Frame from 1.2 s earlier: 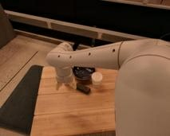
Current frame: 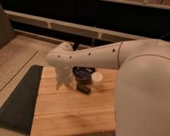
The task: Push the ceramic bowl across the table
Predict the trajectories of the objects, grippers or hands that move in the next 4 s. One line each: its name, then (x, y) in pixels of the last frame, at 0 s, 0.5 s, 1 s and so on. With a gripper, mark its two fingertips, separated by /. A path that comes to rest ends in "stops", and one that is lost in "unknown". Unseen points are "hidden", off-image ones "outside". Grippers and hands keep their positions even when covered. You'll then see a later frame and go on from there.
robot's right gripper: (59, 89)/(76, 88) (59, 89)/(76, 88) (64, 89)/(72, 88) (74, 84)/(75, 84) (80, 80)/(81, 80) (80, 79)/(81, 79) (81, 82)/(82, 82) (83, 82)/(84, 82) (83, 83)/(84, 82)

